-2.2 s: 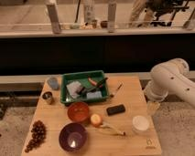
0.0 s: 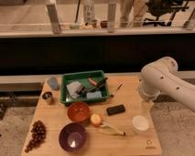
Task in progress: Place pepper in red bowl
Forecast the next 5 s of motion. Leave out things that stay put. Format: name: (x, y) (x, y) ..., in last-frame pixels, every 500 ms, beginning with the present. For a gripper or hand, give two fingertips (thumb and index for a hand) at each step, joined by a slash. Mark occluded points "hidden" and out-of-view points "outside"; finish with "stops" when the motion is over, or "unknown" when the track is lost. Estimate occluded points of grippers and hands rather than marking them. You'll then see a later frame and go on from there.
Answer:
human hand: outside outside outside outside outside outside (88, 23)/(91, 25) (93, 15)/(96, 17) (101, 6)/(103, 8) outside outside
robot's right gripper: (145, 112)/(137, 90) (138, 112)/(129, 90) (134, 111)/(125, 91) (132, 111)/(124, 91) (130, 109)/(122, 90) (127, 108)/(121, 89) (125, 108)/(120, 89) (125, 106)/(121, 87) (123, 94)/(120, 76) (111, 86)/(111, 70) (104, 83)/(105, 67)

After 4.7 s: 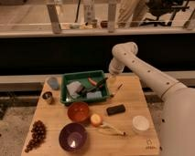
robot's right gripper: (109, 85)/(109, 69) (101, 82)/(103, 67) (97, 81)/(99, 66) (95, 81)/(98, 67) (91, 82)/(96, 69) (89, 81)/(93, 75) (90, 82)/(93, 76) (90, 85)/(95, 74) (90, 86)/(95, 75) (92, 85)/(95, 78) (92, 85)/(94, 80)

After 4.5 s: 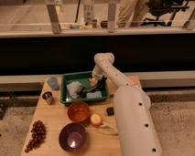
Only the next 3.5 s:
red chili pepper: (94, 82) (95, 82) (95, 81) (95, 80) (96, 80) (96, 79) stops
robot's right gripper: (92, 85)/(95, 78) (92, 85)/(94, 80) (93, 83)/(93, 82) (93, 83)/(93, 82) (93, 81)/(94, 80) (93, 79)/(94, 78) (94, 77)/(94, 76) (94, 77)/(94, 76)

